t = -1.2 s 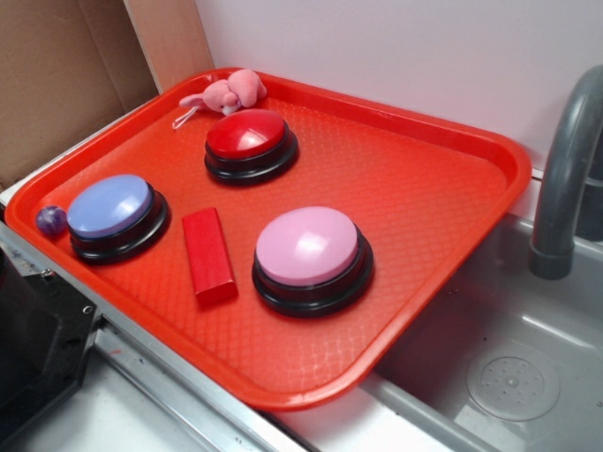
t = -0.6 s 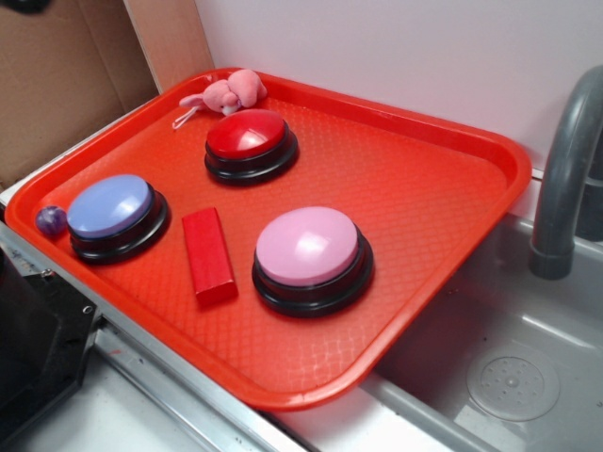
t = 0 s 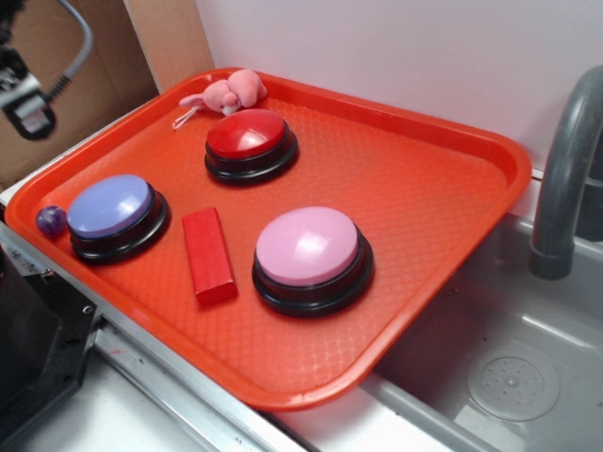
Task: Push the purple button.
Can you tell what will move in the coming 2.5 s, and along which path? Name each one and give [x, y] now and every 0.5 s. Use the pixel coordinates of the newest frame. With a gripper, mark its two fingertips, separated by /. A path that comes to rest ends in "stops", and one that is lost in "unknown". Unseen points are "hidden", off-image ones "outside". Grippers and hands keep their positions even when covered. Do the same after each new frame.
robot's right gripper: [30, 98]/[54, 130] [95, 152]/[119, 186] [121, 181]/[149, 213] [79, 134]/[107, 170] [57, 118]/[81, 151] [42, 100]/[68, 133]

